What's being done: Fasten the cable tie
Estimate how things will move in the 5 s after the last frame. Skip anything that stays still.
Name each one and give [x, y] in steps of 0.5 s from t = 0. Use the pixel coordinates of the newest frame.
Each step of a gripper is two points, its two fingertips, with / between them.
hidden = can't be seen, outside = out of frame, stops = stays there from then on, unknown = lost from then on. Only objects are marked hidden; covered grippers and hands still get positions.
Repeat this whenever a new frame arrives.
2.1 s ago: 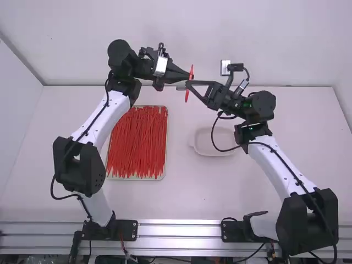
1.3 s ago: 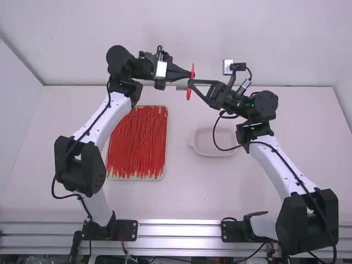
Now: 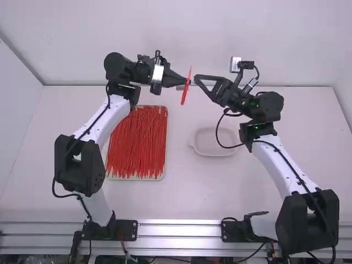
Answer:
red cable tie: [186, 87] [190, 96] [190, 100] [189, 100] [190, 100] [191, 101] [194, 104] [198, 107] [202, 107] [189, 103] [185, 81]
robot's left gripper: [190, 82]/[190, 82] [195, 89]/[195, 89] [195, 93]/[195, 93] [194, 93]/[194, 93] [195, 94]/[195, 94] [196, 94]/[196, 94] [198, 97]/[198, 97] [195, 115]/[195, 115] [191, 123]/[191, 123] [183, 122]/[183, 122] [180, 101]/[180, 101]
robot's right gripper: [195, 79]/[196, 78] [192, 80]/[192, 79] [196, 82]/[196, 81] [194, 86]/[194, 85] [194, 86]/[194, 86] [195, 86]/[195, 86] [198, 88]/[198, 88] [209, 87]/[209, 87] [220, 85]/[220, 85] [223, 84]/[221, 82] [202, 93]/[202, 93]

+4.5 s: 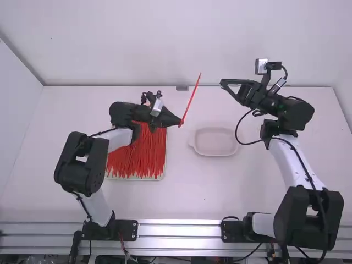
red cable tie: [189, 103] [185, 81] [193, 79] [199, 75] [203, 74] [208, 82] [212, 95] [216, 107] [217, 118] [216, 131] [211, 142]
robot's left gripper: [183, 122]/[183, 122] [180, 101]/[180, 101] [191, 93]/[191, 93] [192, 98]/[192, 98] [193, 90]/[188, 105] [173, 90]/[172, 95] [165, 110]/[172, 112] [163, 116]/[170, 120] [164, 117]/[170, 121] [164, 118]/[170, 122] [149, 118]/[159, 121]
robot's right gripper: [223, 84]/[221, 82] [202, 93]/[202, 93] [187, 89]/[189, 88] [191, 85]/[191, 85] [192, 88]/[192, 88] [203, 96]/[203, 96] [207, 109]/[207, 109] [211, 117]/[211, 117] [214, 129]/[214, 129] [209, 133]/[217, 135] [210, 133]/[228, 136]

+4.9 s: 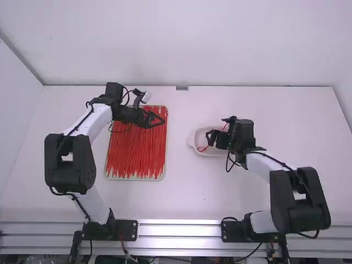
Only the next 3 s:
robot's left gripper: [156, 119]/[165, 122] [134, 115]/[146, 120] [131, 112]/[144, 117] [140, 117]/[152, 123] [128, 119]/[137, 121] [115, 131]/[117, 131] [116, 148]/[116, 148]
robot's right gripper: [206, 134]/[224, 137] [219, 129]/[239, 132] [219, 131]/[241, 132] [242, 140]/[259, 141] [243, 157]/[251, 157] [251, 151]/[253, 151] [252, 151]/[252, 151]

